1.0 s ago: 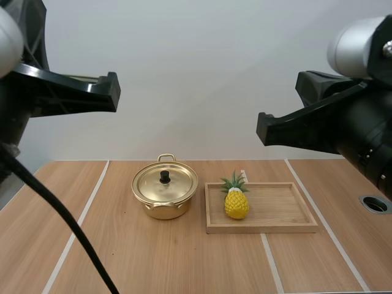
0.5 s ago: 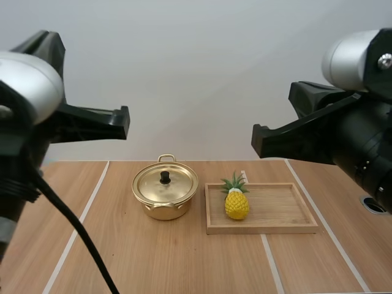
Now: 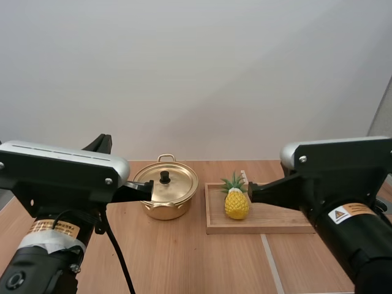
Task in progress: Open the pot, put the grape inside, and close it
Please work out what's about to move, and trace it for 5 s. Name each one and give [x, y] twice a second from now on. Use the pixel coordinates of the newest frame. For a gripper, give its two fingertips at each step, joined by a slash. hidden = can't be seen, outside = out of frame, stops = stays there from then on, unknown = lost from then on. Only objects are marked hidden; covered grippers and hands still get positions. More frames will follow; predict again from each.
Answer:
robot's left gripper: [105, 140]/[105, 140] [119, 180]/[119, 180] [122, 190]/[122, 190] [122, 191]/[122, 191] [123, 194]/[123, 194] [125, 210]/[125, 210] stops
robot's right gripper: [286, 158]/[286, 158] [280, 201]/[280, 201] [282, 201]/[282, 201] [280, 209]/[280, 209] [277, 219]/[277, 219] [277, 219]/[277, 219] [277, 219]/[277, 219] [280, 220]/[280, 220] [274, 220]/[274, 220] [274, 220]/[274, 220] [281, 221]/[281, 221]

